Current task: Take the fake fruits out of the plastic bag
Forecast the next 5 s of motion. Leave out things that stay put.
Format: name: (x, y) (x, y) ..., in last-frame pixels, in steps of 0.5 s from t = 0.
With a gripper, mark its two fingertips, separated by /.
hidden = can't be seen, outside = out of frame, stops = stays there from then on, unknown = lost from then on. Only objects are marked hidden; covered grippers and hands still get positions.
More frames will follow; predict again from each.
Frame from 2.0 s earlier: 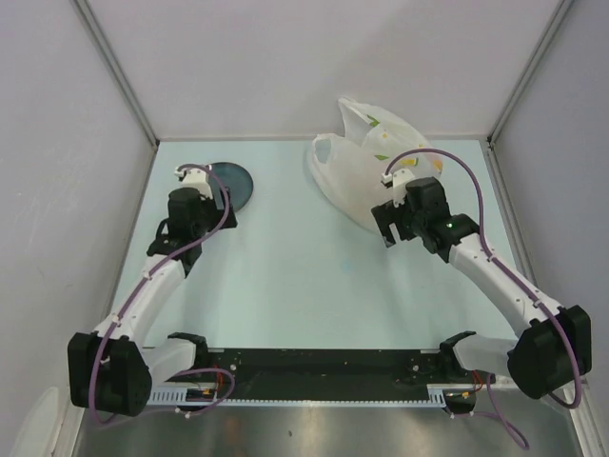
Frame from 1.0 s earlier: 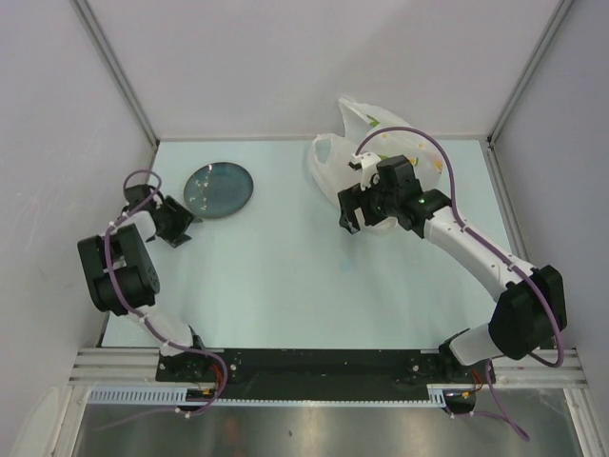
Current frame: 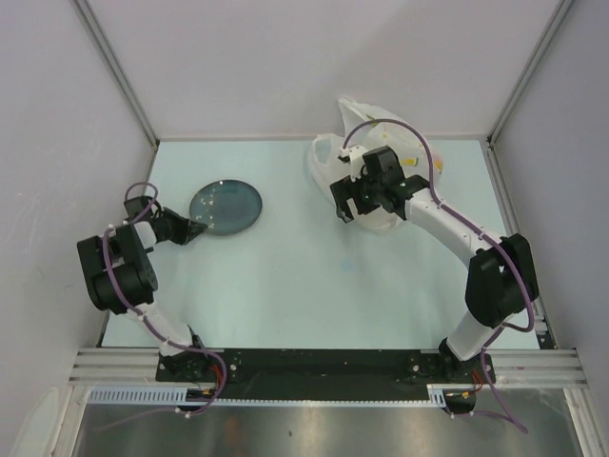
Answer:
dark blue plate: (226, 207) (285, 241) (311, 278) (321, 291) stops
white plastic bag: (374, 169) (374, 169) (374, 169) (374, 169) (377, 169) (353, 177) (295, 197) (284, 205) (292, 203) (299, 197) (303, 180)
robot's left gripper: (206, 227)/(206, 227) (258, 255)/(258, 255) (286, 293)/(293, 289) (248, 247)/(268, 240) (215, 229)/(235, 220) (216, 228)/(235, 218) (201, 190)/(223, 185) (235, 150)/(258, 156) (302, 136)/(320, 149) (343, 139)/(357, 149) (325, 123)/(325, 123)
robot's right gripper: (339, 213)/(364, 199) (366, 173)/(395, 161) (356, 169)/(385, 157) (298, 151)/(323, 136) (312, 166)/(329, 152) (305, 148)/(305, 148) (280, 168)/(280, 168) (317, 216)/(317, 216) (326, 215)/(326, 215) (334, 215)/(334, 215) (348, 193)/(348, 193)

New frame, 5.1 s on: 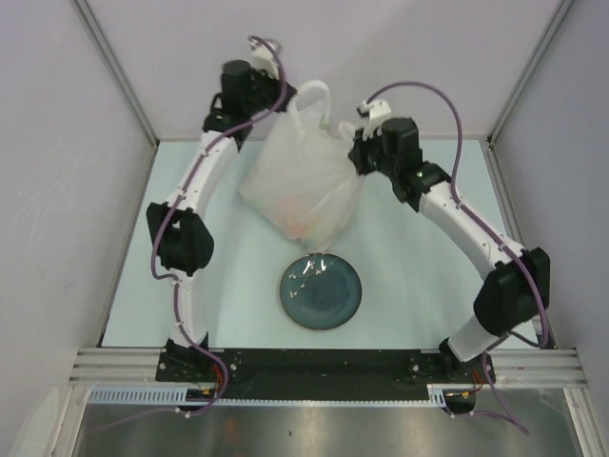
white plastic bag: (304, 176) (359, 149) (383, 178) (388, 177) (389, 173) (372, 169) (317, 177) (325, 173) (325, 171) (324, 171) (320, 175)
bright red fake fruit: hidden hidden hidden hidden hidden hidden (286, 173) hidden (297, 165) stops
robot's left gripper: (297, 90)/(297, 90) (285, 81)/(285, 81) (284, 146)/(299, 149) (286, 155)/(301, 160) (281, 165)/(297, 173) (248, 141)/(274, 154) (206, 150)/(238, 156) (231, 160)/(258, 162) (268, 123)/(293, 131) (275, 132)/(275, 132) (270, 137)/(270, 137)
robot's right gripper: (351, 155)/(351, 155) (398, 128)/(398, 128) (406, 203)/(429, 201) (396, 167)/(422, 165) (377, 135)/(387, 134) (299, 137)/(299, 137) (237, 173)/(260, 161) (271, 173)/(290, 164) (294, 184)/(314, 175) (299, 165)/(318, 157) (320, 189)/(333, 183)

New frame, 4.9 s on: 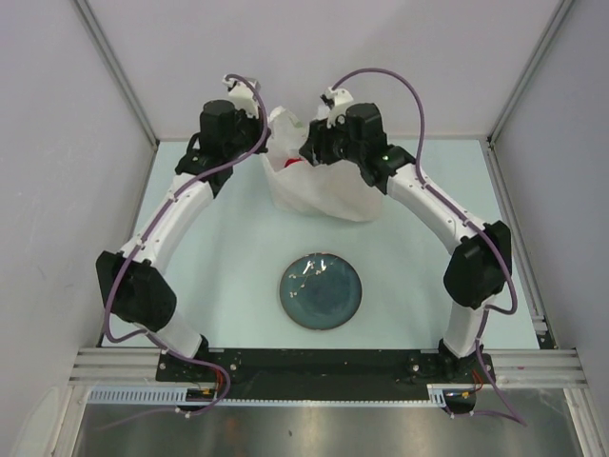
white plastic bag: (323, 171) (315, 184) (316, 188) (317, 189) (319, 189) (321, 180) (323, 177) (324, 177) (322, 171) (313, 154) (277, 150)
bright red fake fruit: (295, 167) (300, 174) (297, 180) (296, 182) (296, 181) (297, 175) hidden (299, 170) (299, 170) hidden hidden
robot's left gripper: (270, 131)/(270, 131) (271, 184)/(271, 184) (269, 191)/(269, 191) (269, 190)/(269, 190) (270, 188)/(270, 188) (270, 167)/(270, 167) (269, 168)/(269, 168) (268, 166)/(268, 166) (268, 167)/(268, 167) (263, 98)/(263, 98) (253, 121)/(253, 121)
robot's right gripper: (302, 151)/(316, 146) (343, 233)/(358, 222) (304, 197)/(321, 178) (301, 198)/(310, 185) (311, 207)/(319, 194) (318, 154)/(318, 154) (297, 200)/(303, 189) (316, 194)/(321, 182) (323, 180)/(323, 180) (337, 62)/(337, 62) (359, 131)/(359, 131)

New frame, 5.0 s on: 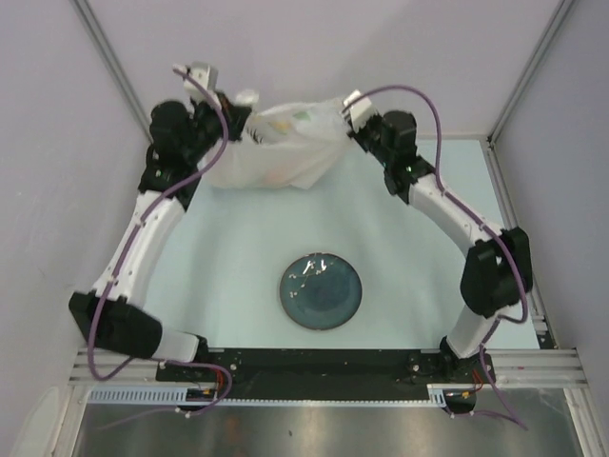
white plastic bag: (276, 147) (285, 193) (282, 189) (281, 188) (282, 188) (282, 188) (296, 187) (302, 195) stops
fake pineapple: hidden (292, 187) (284, 183) (284, 186) (287, 189) (290, 189) (292, 180) (296, 191) (303, 195) stops
bright red fake fruit: hidden hidden (253, 187) (253, 187) (252, 187) (252, 187) (268, 186) (277, 183) (278, 188) stops
red-orange fake fruit: hidden hidden hidden hidden hidden (264, 189) (280, 195) hidden hidden hidden hidden
green fake fruit: hidden (268, 209) (264, 205) (262, 203) (263, 201) (264, 201) (282, 207) (289, 213) stops
robot's left gripper: (252, 108)/(252, 108) (262, 221)/(262, 221) (255, 212)/(255, 212) (247, 209)/(247, 209) (242, 207)/(242, 207) (240, 206)/(240, 206) (238, 189)/(238, 189) (239, 153)/(256, 163) (268, 172)/(281, 179) (257, 167)/(268, 172) (265, 175)/(271, 179)
robot's right gripper: (358, 121)/(358, 121) (337, 205)/(351, 187) (297, 205)/(307, 190) (265, 169)/(285, 146) (275, 189)/(293, 168) (284, 187)/(296, 170) (286, 181)/(301, 161) (290, 200)/(303, 181) (294, 199)/(306, 180) stops

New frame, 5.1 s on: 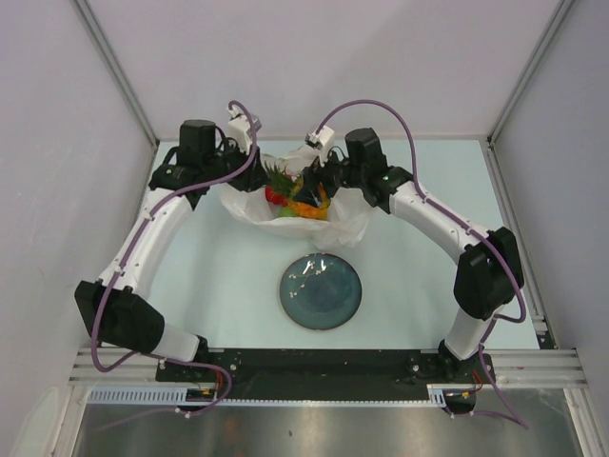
white plastic bag: (301, 197) (304, 197) (313, 198) (328, 196) stops
fake pineapple: (302, 193) (301, 188) (300, 176) (309, 230) (312, 254) (320, 267) (320, 268) (317, 266) (316, 256) (314, 266) (328, 282)
robot's left gripper: (265, 175)/(271, 179) (273, 177)/(273, 177) (280, 138)/(280, 138) (288, 205)/(288, 205) (299, 244)/(299, 244) (310, 246)/(310, 246) (312, 247)/(312, 247) (309, 248)/(309, 248) (308, 241)/(308, 241) (304, 249)/(305, 259) (302, 251)/(302, 274)
robot's right gripper: (295, 196)/(308, 177) (296, 196)/(310, 177) (313, 187)/(330, 169) (315, 187)/(333, 172) (323, 183)/(342, 171) stops

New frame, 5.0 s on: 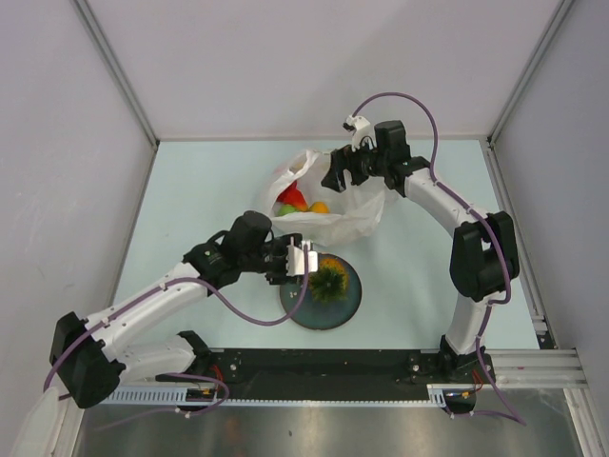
fake pineapple: (328, 280) (325, 302) stops
red-orange fake fruit: (296, 200) (296, 200) (296, 200) (296, 200) (296, 203) (299, 206) (302, 201) (304, 199) hidden (316, 204) hidden
green fake fruit: (288, 212) (288, 212) (288, 212) (288, 212) hidden (294, 215) (293, 211) (301, 211) (298, 212) (296, 212) (292, 213)
yellow-orange fake mango: (319, 210) (319, 210) (319, 210) (319, 210) (320, 212) (318, 214) (321, 210) (330, 210) (332, 210) (333, 211) hidden
robot's left gripper: (302, 252)/(302, 274) (276, 208)/(289, 241) (248, 166)/(276, 188) (269, 168)/(269, 168) (257, 189)/(257, 189) (256, 212)/(256, 212) (254, 206)/(254, 206) (255, 208)/(255, 208) (258, 198)/(258, 198) (261, 195)/(261, 195) (259, 218)/(259, 218)
robot's right gripper: (322, 183)/(342, 171) (315, 188)/(334, 174) (313, 179)/(333, 159) (308, 189)/(323, 172) (337, 226)/(353, 210) (325, 221)/(341, 201) (291, 198)/(312, 181) (291, 199)/(303, 190) (295, 188)/(301, 180) (311, 209)/(317, 199) (308, 239)/(316, 229)

